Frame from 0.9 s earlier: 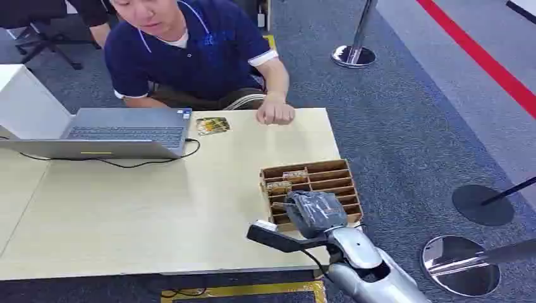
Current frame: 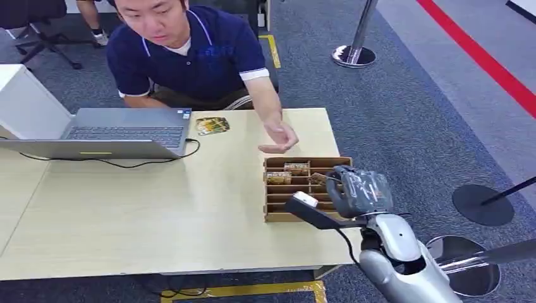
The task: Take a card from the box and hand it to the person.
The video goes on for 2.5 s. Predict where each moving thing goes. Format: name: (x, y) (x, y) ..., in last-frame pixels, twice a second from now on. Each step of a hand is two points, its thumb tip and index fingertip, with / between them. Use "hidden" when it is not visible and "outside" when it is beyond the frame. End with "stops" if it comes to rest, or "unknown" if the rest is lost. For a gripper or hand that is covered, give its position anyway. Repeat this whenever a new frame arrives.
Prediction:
yellow printed card: (323, 179) (299, 165) (245, 134) (241, 135) (232, 131) (223, 124)
right five-fingered robot hand: (329, 182)/(327, 176) (312, 166)/(308, 158) (258, 133)/(253, 126) (251, 138)/(247, 127) (248, 147)/(244, 119) (250, 157)/(245, 105)
human hand on the left: (259, 148)/(281, 150) (256, 150)/(284, 151) (247, 141)/(270, 147) (241, 135)/(253, 146) (230, 128)/(230, 138) (219, 122)/(209, 129)

